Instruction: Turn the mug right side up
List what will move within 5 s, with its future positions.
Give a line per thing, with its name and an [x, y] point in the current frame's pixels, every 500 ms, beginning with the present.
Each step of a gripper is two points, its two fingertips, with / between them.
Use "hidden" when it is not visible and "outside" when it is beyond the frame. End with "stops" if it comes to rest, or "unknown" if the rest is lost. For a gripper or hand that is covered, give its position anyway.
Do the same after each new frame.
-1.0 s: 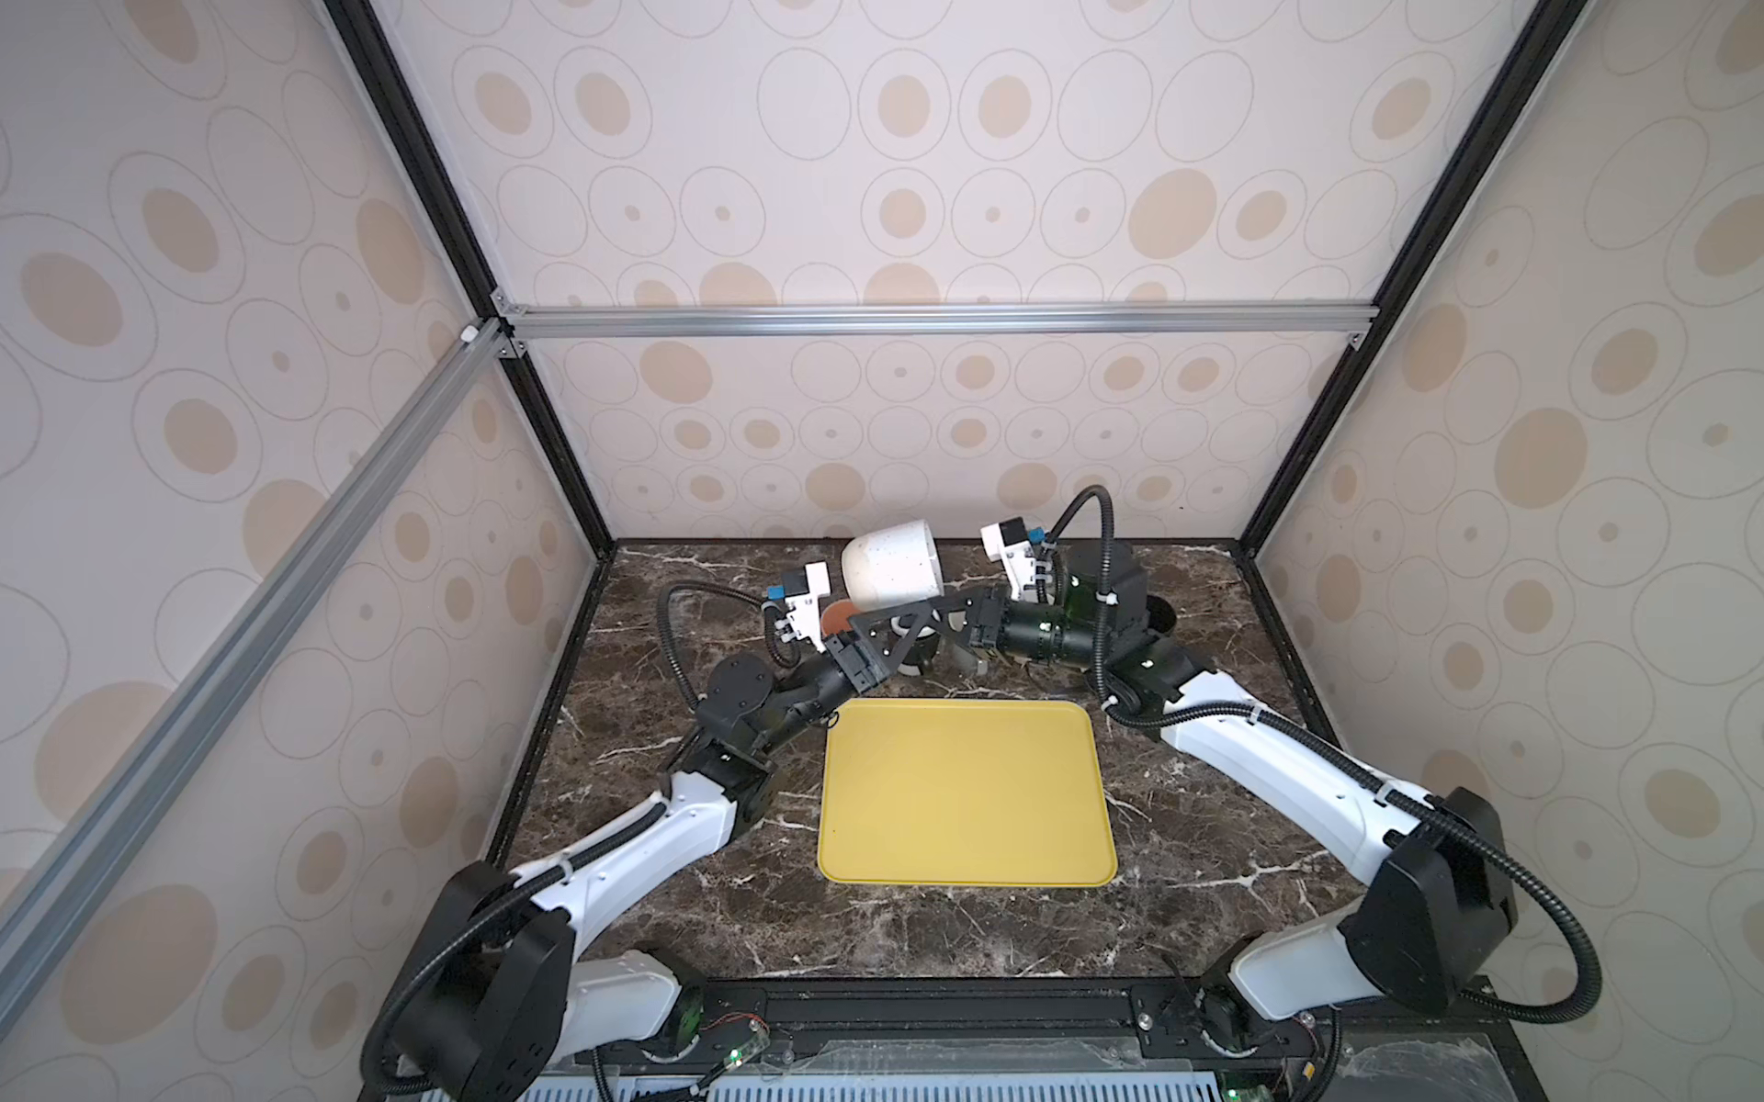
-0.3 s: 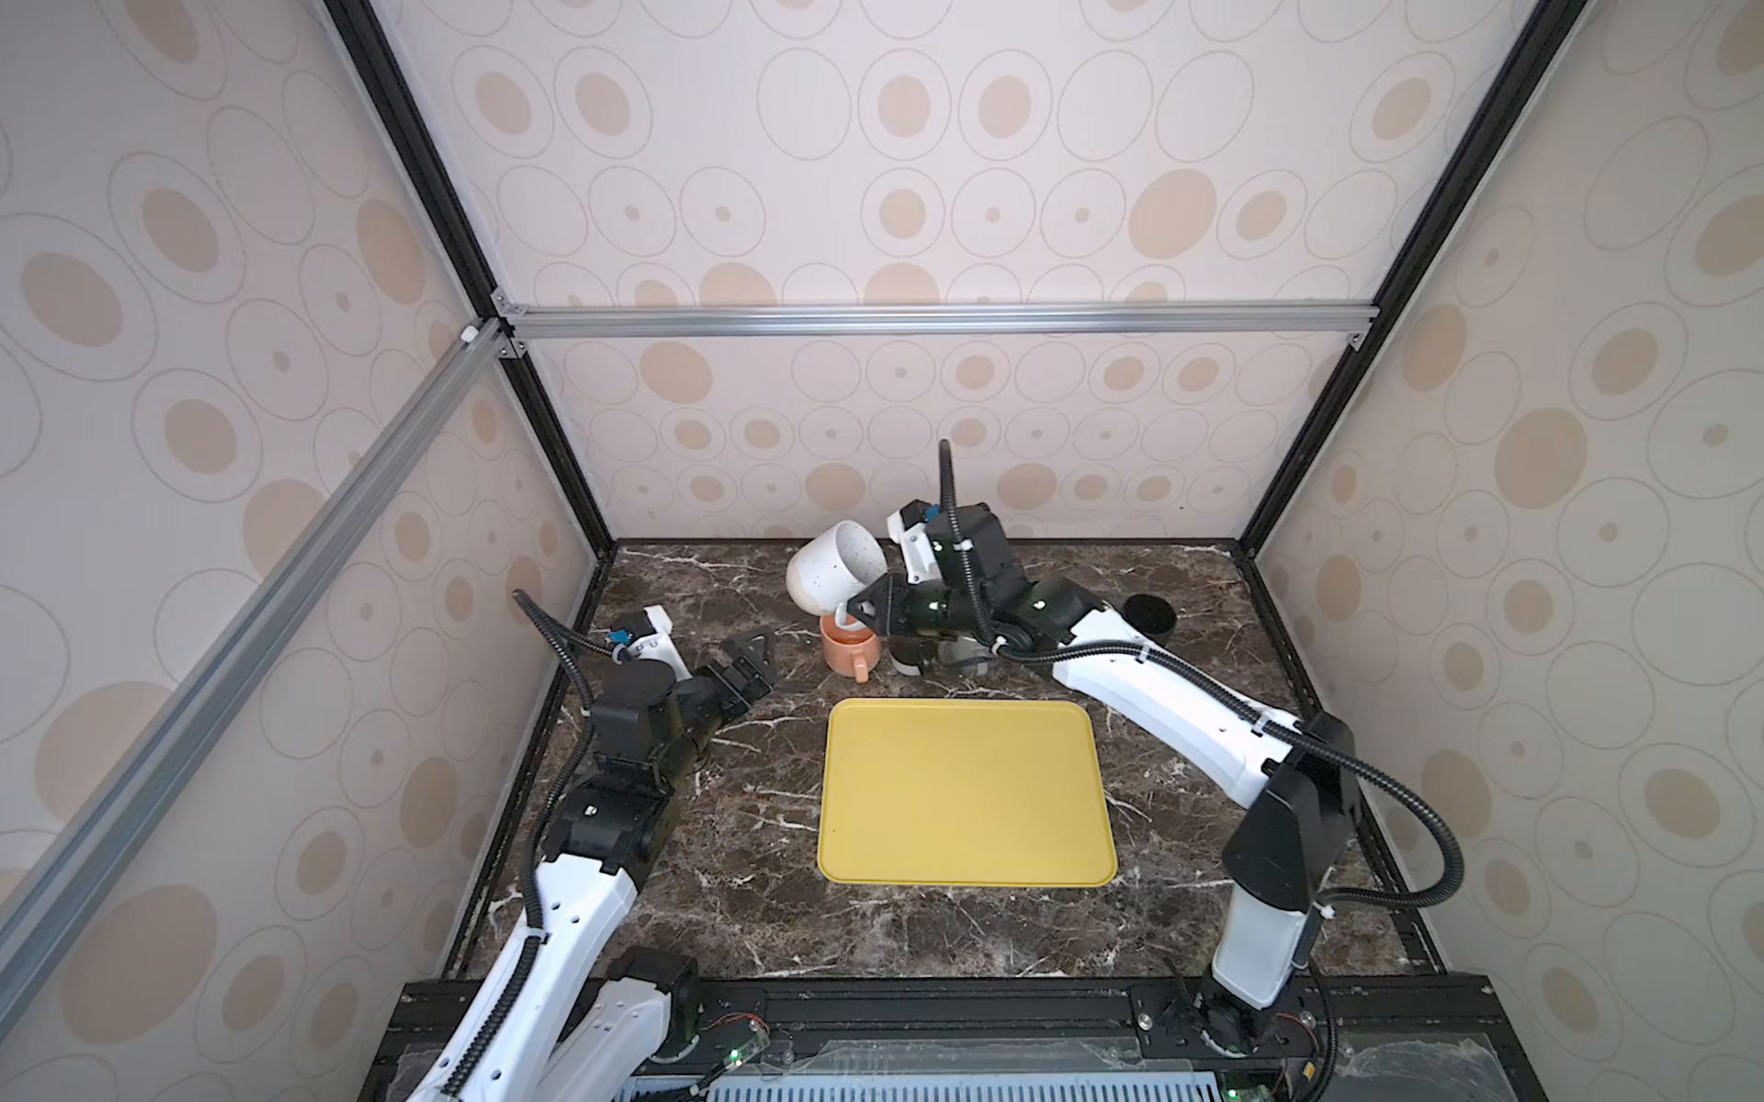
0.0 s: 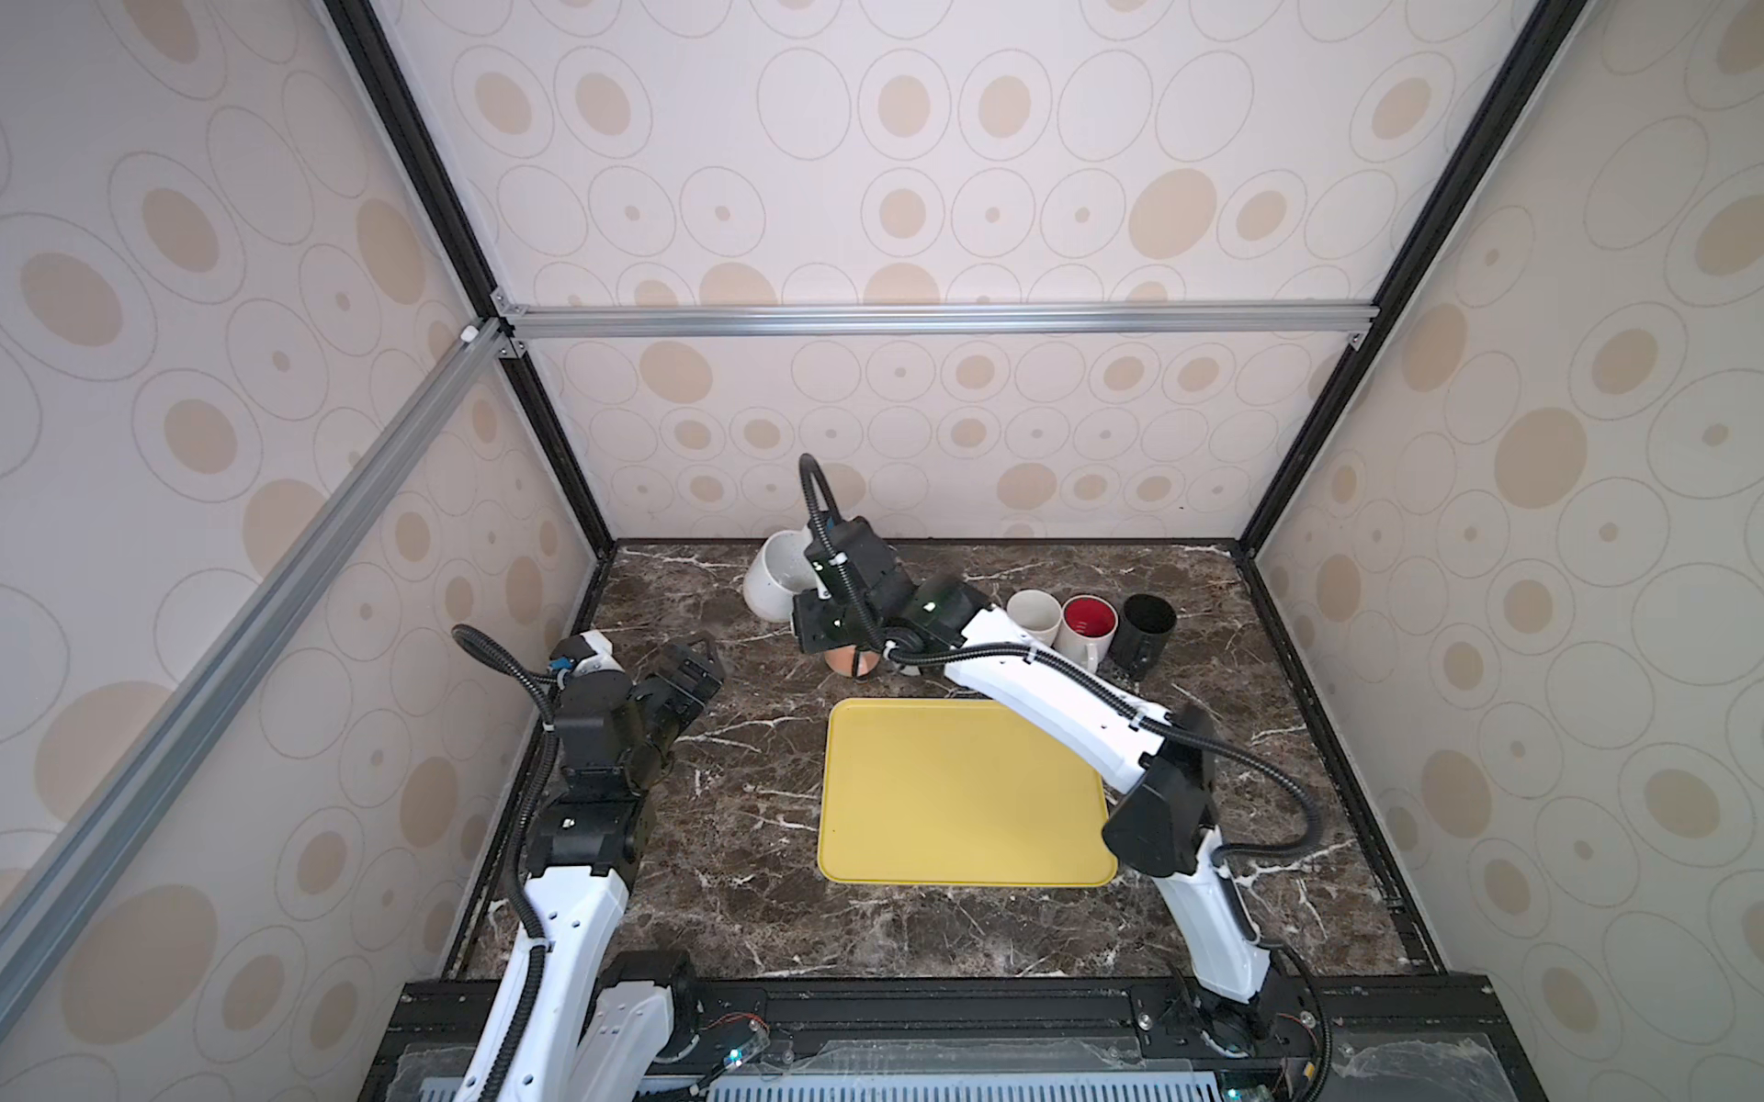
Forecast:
white mug: [786, 579] [775, 599] [777, 621] [780, 634] stops
left gripper: [703, 634]/[725, 667] [701, 651]/[720, 687] [709, 661]/[728, 694] [714, 661]/[733, 697] [717, 661]/[736, 700] [720, 664]/[739, 700] [722, 664]/[741, 700] [713, 654]/[732, 688] [763, 639]/[783, 669] [843, 658]/[858, 674] [789, 693]/[821, 695]
right gripper: [797, 612]/[805, 606] [777, 632]/[786, 627] [780, 654]/[789, 648] [786, 667]/[794, 662] [791, 672]/[799, 667] [790, 675]/[803, 669] [781, 675]/[812, 665] [782, 663]/[818, 652] [861, 651]/[892, 638] [1010, 663]/[1036, 653] [1072, 693]/[1100, 688]

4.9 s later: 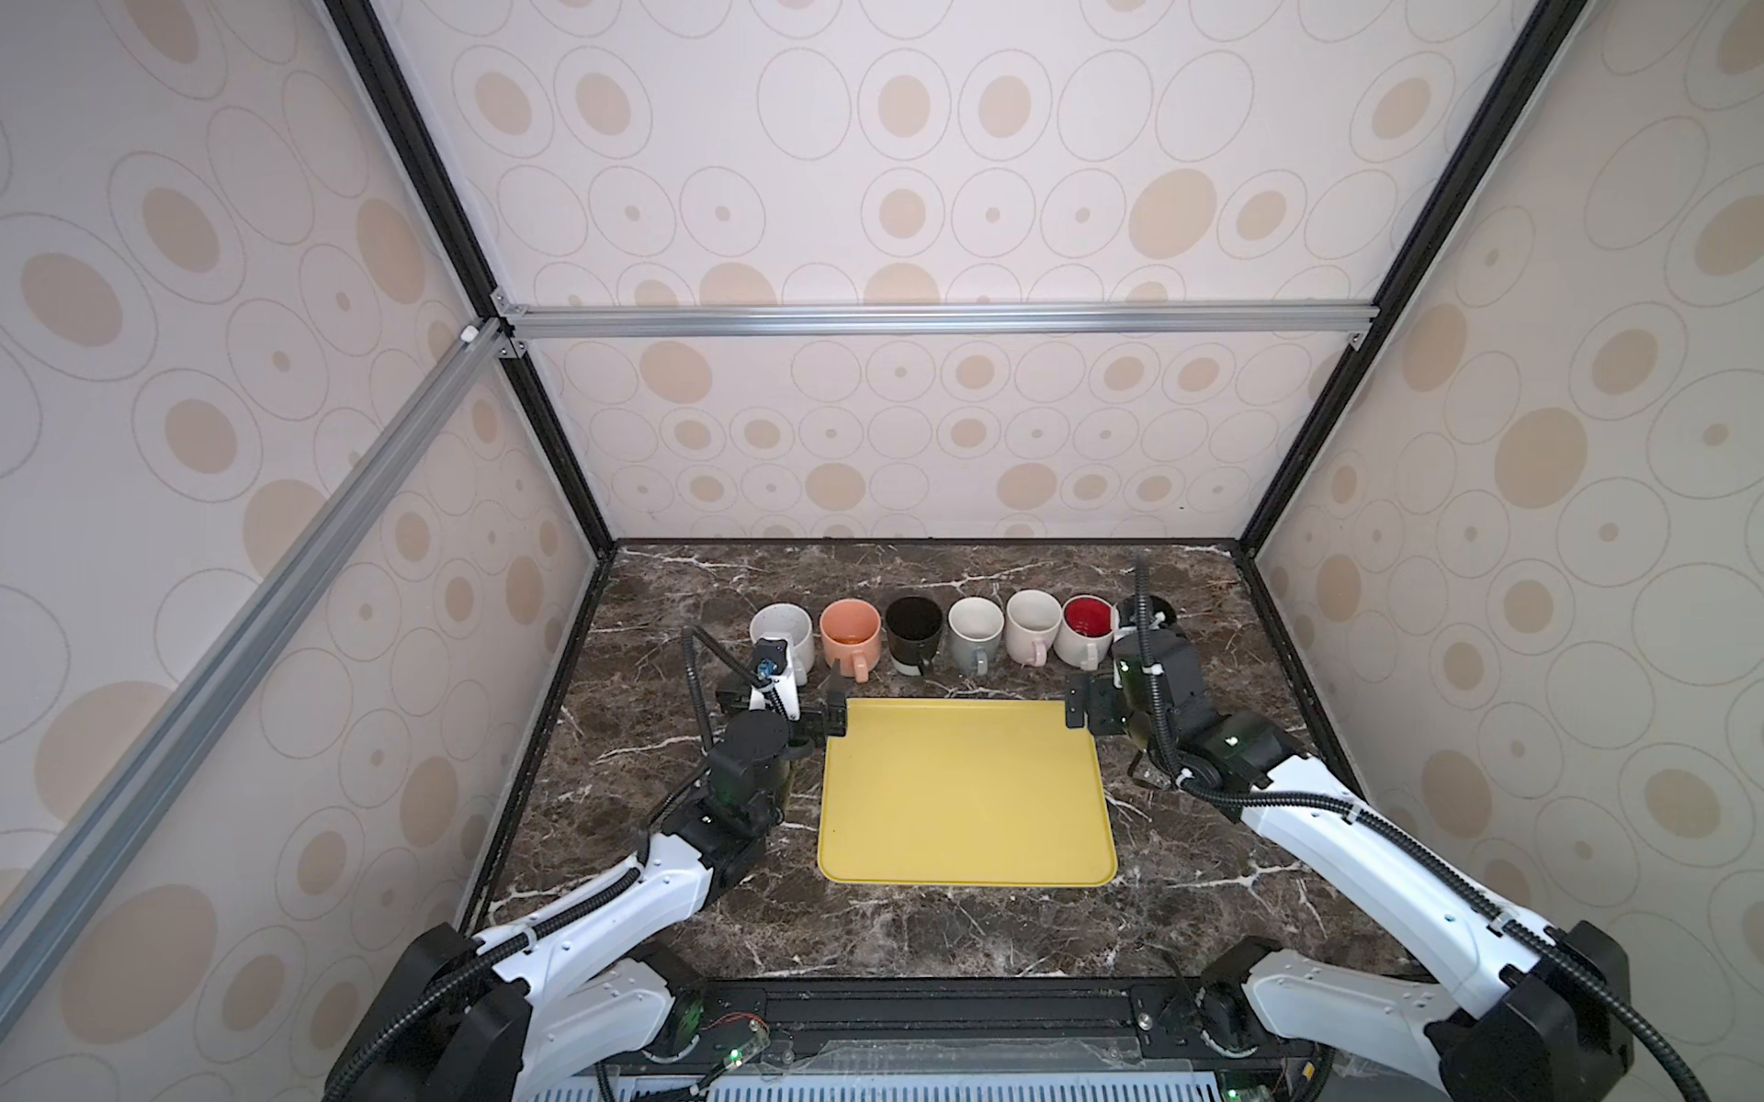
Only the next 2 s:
left gripper: [808, 692]/[838, 694] [717, 697]/[753, 697] [695, 714]/[731, 711] stops
right gripper: [1072, 692]/[1100, 686] [1069, 700]/[1100, 694] [1067, 705]/[1097, 700] [1115, 708]/[1146, 702] [1119, 705]/[1152, 705]

